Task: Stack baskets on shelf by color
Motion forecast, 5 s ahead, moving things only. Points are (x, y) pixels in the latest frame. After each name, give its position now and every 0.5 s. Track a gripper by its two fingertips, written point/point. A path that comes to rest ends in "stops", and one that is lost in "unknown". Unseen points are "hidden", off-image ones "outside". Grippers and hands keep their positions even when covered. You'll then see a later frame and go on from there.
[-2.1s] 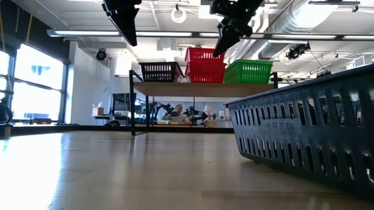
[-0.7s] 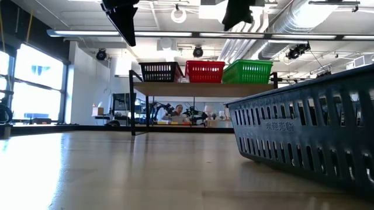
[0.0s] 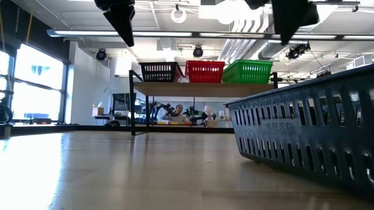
black plastic basket: (321, 127) (321, 127) (321, 127) (321, 127) (324, 130) (305, 120) (248, 88) (191, 56) (169, 42) (154, 33) (140, 23)
robot's left gripper: (133, 46)/(132, 46) (129, 44)/(127, 43) (117, 36)/(116, 30) (104, 19)/(101, 6) (105, 14)/outside (115, 11)/outside outside outside outside (143, 7)/(134, 0) (144, 27)/(140, 28)
robot's right gripper: (278, 37)/(283, 44) (315, 35)/(321, 44) (329, 75)/(335, 85) (321, 95)/(327, 104) (326, 120)/(332, 127) (302, 123)/(302, 124) (221, 75)/(221, 75) (192, 47)/(192, 47) (180, 30)/(180, 30) (177, 25)/(177, 25) (171, 17)/(171, 17)

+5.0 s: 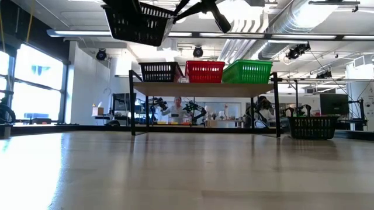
black plastic basket: (140, 23) (140, 25) (141, 36) (143, 16) (156, 10) (160, 37) (163, 56) (162, 61) (162, 63) stops
robot's left gripper: (144, 27)/(140, 28) (140, 30)/(140, 30) (137, 32)/(137, 32) (142, 11)/(142, 11) outside (159, 30)/(159, 30) (163, 50)/(163, 50) (163, 55)/(163, 55) (162, 57)/(161, 57) (159, 58)/(158, 57) (158, 58)/(156, 57)
robot's right gripper: (171, 17)/(171, 17) (172, 18)/(172, 18) (169, 17)/(175, 26) outside/(184, 2) outside outside outside outside outside outside outside

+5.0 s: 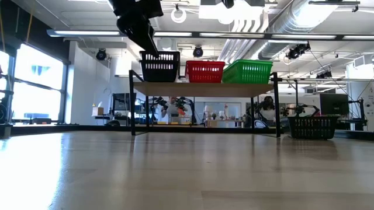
robot's left gripper: (158, 58)/(156, 57) (158, 50)/(156, 49) (158, 54)/(155, 54) (157, 57)/(155, 59) (151, 56)/(149, 57) (153, 41)/(153, 39) (155, 28)/(157, 20) (149, 15)/(151, 3) (146, 10)/outside (145, 10)/outside (150, 18)/(151, 8)

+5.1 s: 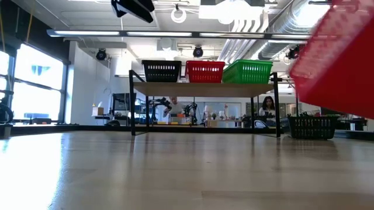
red plastic basket: (354, 58) (245, 34) (208, 18) (207, 26) (206, 34) (209, 50) (208, 55) (207, 61) (205, 67) stops
robot's left gripper: (152, 21)/(153, 12) (134, 49)/(135, 46) (133, 55)/(134, 53) (133, 57)/(135, 55) (133, 57)/(136, 55) (132, 57)/(136, 55) (132, 57)/(136, 55) (132, 57)/(136, 55) (132, 57)/(136, 54) (115, 54)/(114, 49) (70, 40)/(56, 28)
robot's right gripper: outside (255, 9)/(255, 9) outside outside (214, 25)/(214, 25) (213, 47)/(213, 47) (212, 55)/(212, 55) (212, 55)/(212, 55) (203, 51)/(204, 52) (202, 22)/(203, 25) (204, 9)/(205, 14)

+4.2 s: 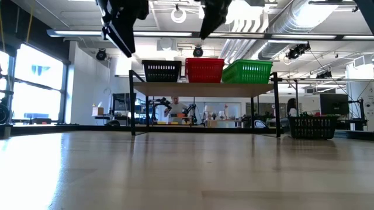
green plastic basket: hidden hidden hidden hidden hidden hidden hidden hidden (153, 38) (158, 22) (165, 22)
robot's left gripper: (131, 57)/(134, 53) (99, 48)/(94, 41) (42, 47)/(22, 35) outside outside outside (4, 89)/(4, 89) (111, 56)/(111, 55) (121, 60)/(121, 60) (128, 49)/(128, 49) (138, 50)/(139, 48)
robot's right gripper: (202, 39)/(203, 40) (204, 20)/(206, 24) outside/(205, 6) outside outside outside outside outside outside outside (202, 1)/(202, 2)

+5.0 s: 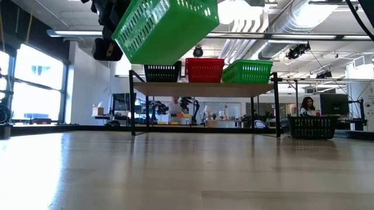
green plastic basket: (165, 22) (178, 21) (192, 20) (205, 19) (222, 12) (234, 27) (240, 42) (245, 55) (245, 58) (245, 62) (245, 65)
robot's left gripper: (138, 50)/(139, 48) (151, 53)/(156, 43) (159, 60)/(163, 50) (160, 62)/(163, 52) (160, 63)/(163, 54) (159, 66)/(163, 58) (159, 68)/(163, 60) stops
robot's right gripper: (202, 1)/(202, 2) (209, 10)/(209, 10) (218, 16)/(218, 16) (219, 4)/(219, 4) (230, 5)/(230, 5) (241, 21)/(241, 21) (253, 46)/(253, 46) (258, 51)/(258, 51) (257, 56)/(257, 56) (253, 58)/(253, 58) (253, 60)/(252, 61)

